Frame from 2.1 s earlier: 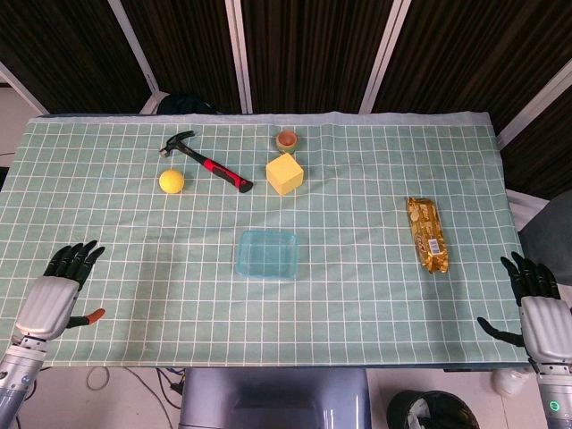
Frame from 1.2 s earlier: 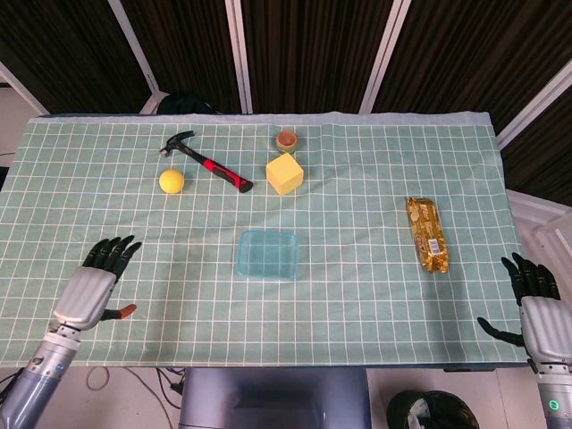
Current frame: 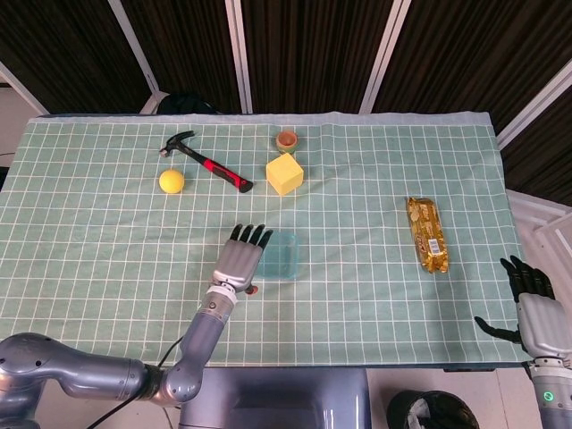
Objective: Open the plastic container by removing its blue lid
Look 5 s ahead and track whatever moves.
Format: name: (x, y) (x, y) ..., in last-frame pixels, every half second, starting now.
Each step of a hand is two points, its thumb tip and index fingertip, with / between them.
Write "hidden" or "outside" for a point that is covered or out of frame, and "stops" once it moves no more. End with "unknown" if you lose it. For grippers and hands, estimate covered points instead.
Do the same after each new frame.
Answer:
blue plastic lid: (267, 255) (267, 255) (271, 255) (279, 260) (289, 268) (292, 273) (295, 277) (299, 281) (300, 282) stops
clear plastic container: (267, 256) (267, 256) (271, 256) (279, 261) (289, 268) (292, 273) (295, 277) (299, 281) stops
left robot hand: (256, 289)/(272, 231) (259, 284)/(274, 227) (267, 282)/(281, 227) (271, 285)/(292, 235) (274, 292)/(305, 246) (274, 296)/(308, 252) (277, 300)/(311, 257) (283, 303)/(317, 259) (283, 305)/(317, 260) stops
right robot hand: (476, 317)/(500, 259) (475, 318)/(500, 260) (475, 318)/(500, 260) (464, 317)/(486, 258) (445, 314)/(463, 255) (391, 319)/(401, 259) (339, 321)/(342, 262) (319, 323)/(322, 264) (315, 320)/(321, 262) stops

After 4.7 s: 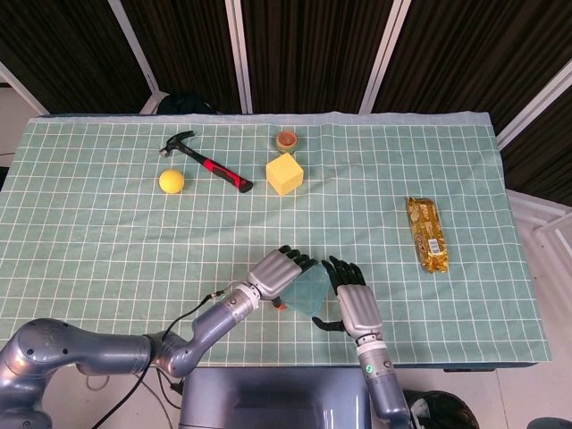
left robot hand: (284, 307)/(317, 262) (286, 309)/(318, 263) (286, 309)/(318, 263) (285, 308)/(318, 263) (285, 307)/(318, 262) (285, 307)/(319, 263) (288, 310)/(321, 266) (293, 315)/(325, 269) (294, 316)/(325, 270) (292, 315)/(324, 268) (291, 310)/(324, 261)
right robot hand: (313, 318)/(322, 260) (314, 319)/(325, 262) (312, 318)/(327, 261) (310, 316)/(327, 257) (306, 314)/(323, 254) (300, 311)/(318, 251) (294, 306)/(314, 246) (309, 302)/(330, 246) (314, 299)/(325, 262) (314, 295)/(323, 266) (318, 293)/(324, 269)

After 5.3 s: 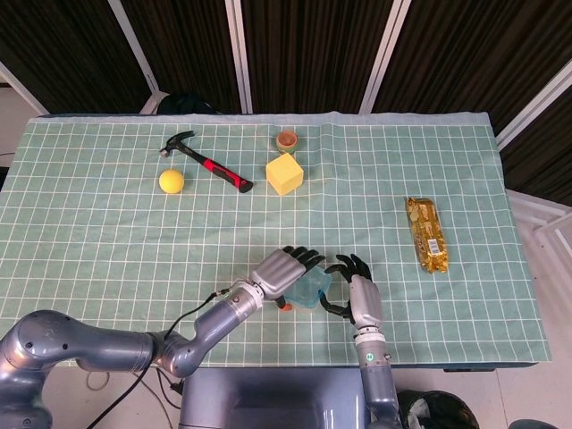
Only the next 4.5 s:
blue plastic lid: (304, 281) (305, 273) (306, 272) (314, 267) (325, 266) (331, 247) (361, 236) (396, 237) (440, 244) (450, 292)
left robot hand: (290, 307)/(324, 257) (289, 303)/(325, 254) (290, 302)/(326, 253) (285, 295)/(322, 244) (275, 292)/(312, 240) (270, 283)/(303, 228) (255, 277)/(284, 220) (233, 277)/(258, 216) (201, 287)/(224, 225) (170, 306)/(189, 242)
right robot hand: (320, 291)/(325, 271) (322, 288)/(325, 282) (322, 288)/(326, 282) (322, 283)/(331, 282) (327, 281)/(338, 279) (332, 263)/(344, 261) (361, 252)/(374, 250) (395, 251)/(408, 249) (436, 254)/(452, 242) (437, 288)/(473, 237)

